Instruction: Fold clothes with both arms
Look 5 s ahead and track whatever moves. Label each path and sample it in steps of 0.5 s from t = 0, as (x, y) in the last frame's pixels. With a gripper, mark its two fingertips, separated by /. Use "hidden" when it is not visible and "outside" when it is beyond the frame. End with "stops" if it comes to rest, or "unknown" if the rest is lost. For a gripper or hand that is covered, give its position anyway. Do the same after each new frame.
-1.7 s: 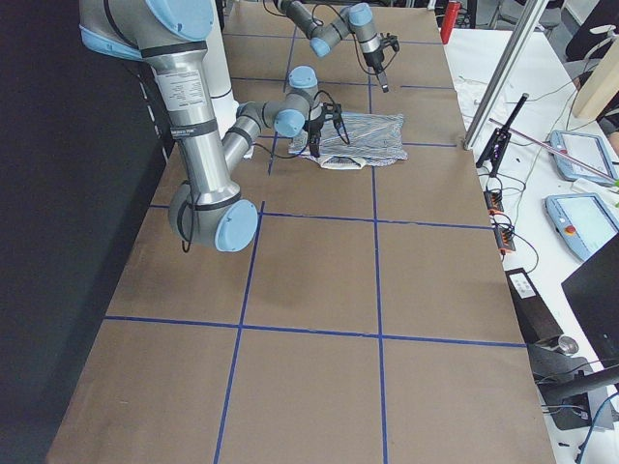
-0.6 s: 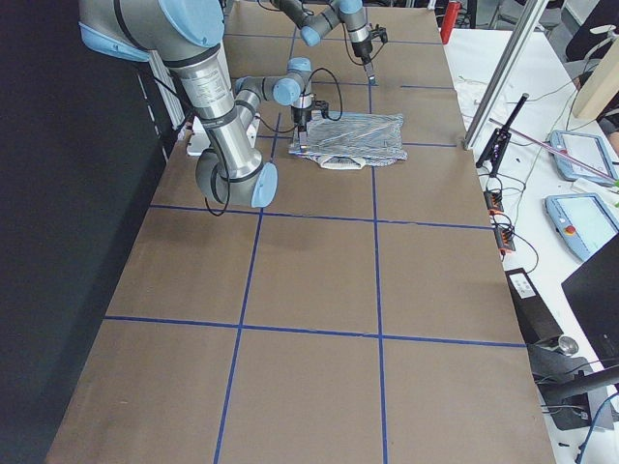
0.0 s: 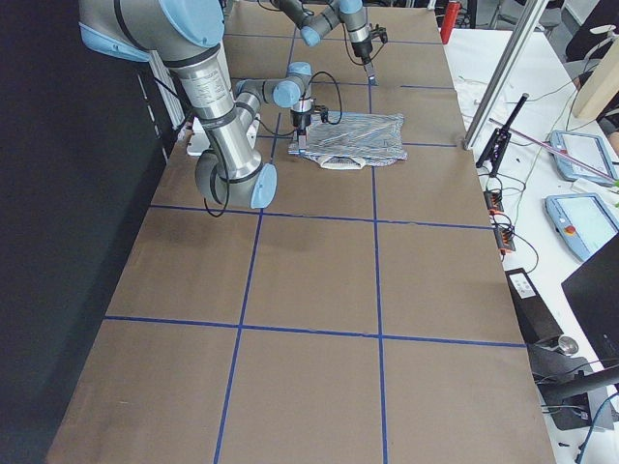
robot's right gripper: (301, 147)/(302, 158) (301, 149)/(302, 159) (304, 154)/(305, 163) (301, 161)/(301, 170) (310, 139)/(312, 150) (318, 135)/(321, 147) (318, 145)/(321, 156) (317, 150)/(320, 160) (317, 151)/(320, 162) (319, 157)/(322, 167) (317, 162)/(321, 173)

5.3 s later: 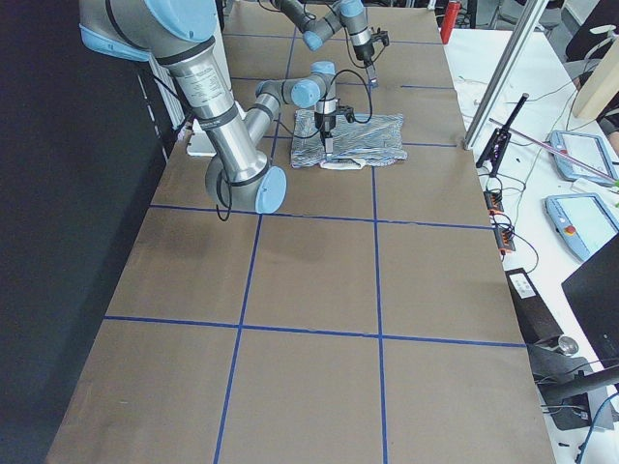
robot's right gripper: (324, 152)/(328, 162) (338, 149)/(342, 160) (340, 153)/(344, 164) (340, 160)/(344, 170) (340, 173)/(344, 183) (359, 155)/(365, 165) (383, 144)/(389, 154) (382, 147)/(388, 157) (380, 153)/(387, 163) (388, 161)/(396, 171) (402, 169)/(412, 180)

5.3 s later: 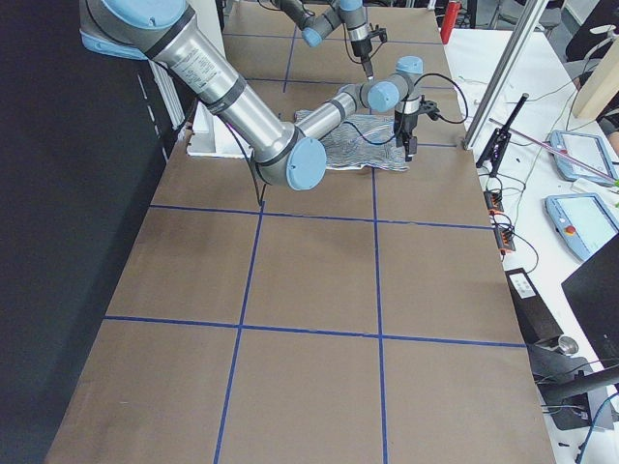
robot's left gripper: (367, 78)/(370, 85) (336, 81)/(343, 85) (300, 100)/(309, 109) (300, 105)/(309, 115) (300, 107)/(310, 117) (301, 110)/(310, 119) (305, 116)/(306, 117) (305, 111)/(305, 111) stops
robot's right gripper: (396, 145)/(405, 158) (360, 128)/(364, 146) (345, 125)/(346, 144) (344, 125)/(346, 144) (345, 125)/(346, 144) (345, 125)/(346, 144) (345, 125)/(346, 144) (342, 125)/(342, 143) (317, 127)/(307, 143) (301, 138)/(286, 150) (303, 146)/(287, 157)

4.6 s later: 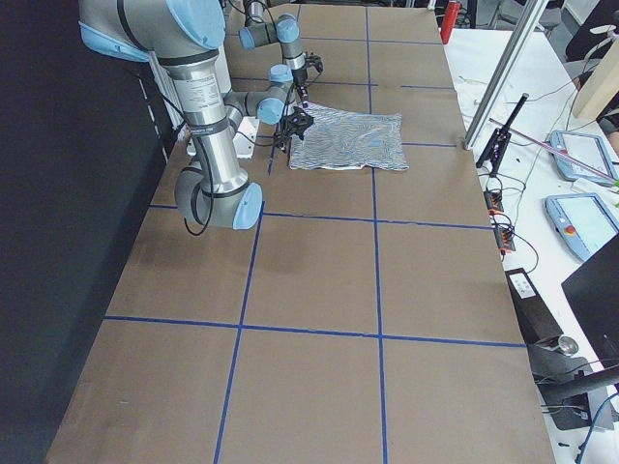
robot's left gripper: (306, 108)/(306, 108) (306, 108)/(306, 108) (306, 108)/(306, 108) (306, 108)/(306, 108) (306, 108)/(306, 108) (306, 108)/(306, 109) (306, 108)/(306, 109) (306, 108)/(306, 109) (305, 107)/(305, 108) (286, 102)/(286, 103) (278, 98)/(278, 99)
robot's right gripper: (301, 141)/(286, 153) (305, 145)/(289, 157) (309, 144)/(293, 156) (309, 147)/(293, 158) (307, 147)/(291, 157) (304, 150)/(289, 159) (300, 153)/(292, 158) (297, 153)/(296, 153) (298, 147)/(297, 148) (286, 136)/(285, 137) (283, 130)/(283, 131)

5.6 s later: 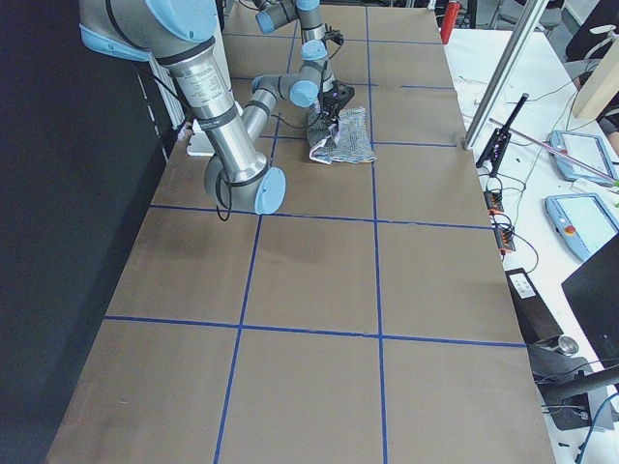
striped shirt: (339, 132) (343, 134) (347, 135) (351, 136) stops
robot's left gripper: (322, 88)/(323, 88) (339, 96)/(340, 97) (356, 101)/(356, 101) (393, 83)/(401, 90) (397, 70)/(404, 77) (400, 52)/(406, 59) (401, 47)/(406, 54) (401, 47)/(406, 54) (403, 43)/(408, 50) (405, 7)/(404, 16) outside
robot's right gripper: (335, 122)/(334, 123) (359, 129)/(359, 129) (370, 132)/(370, 133) (407, 132)/(399, 144) (415, 132)/(406, 149) (385, 127)/(382, 141) (371, 141)/(374, 152) (384, 152)/(388, 163) (415, 160)/(422, 172) (429, 187)/(439, 208) (381, 250)/(391, 280)

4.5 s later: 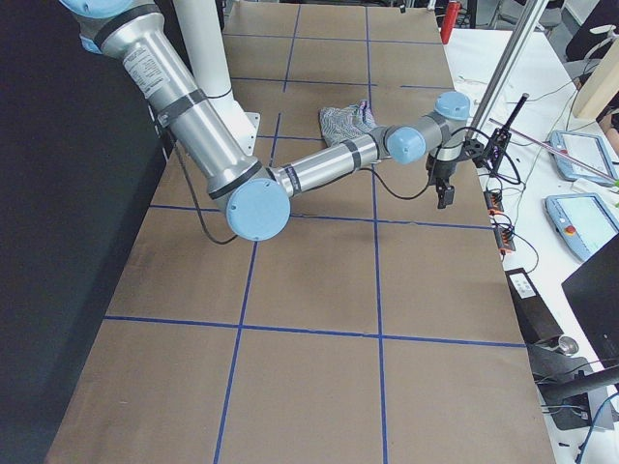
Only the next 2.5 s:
robot's left gripper: (405, 10)/(405, 18) outside outside outside outside/(354, 1) outside/(346, 2)
robot's right gripper: (430, 184)/(439, 204) (384, 246)/(394, 275) (341, 288)/(347, 322) (328, 297)/(331, 332) (327, 297)/(328, 332) (341, 281)/(340, 315)

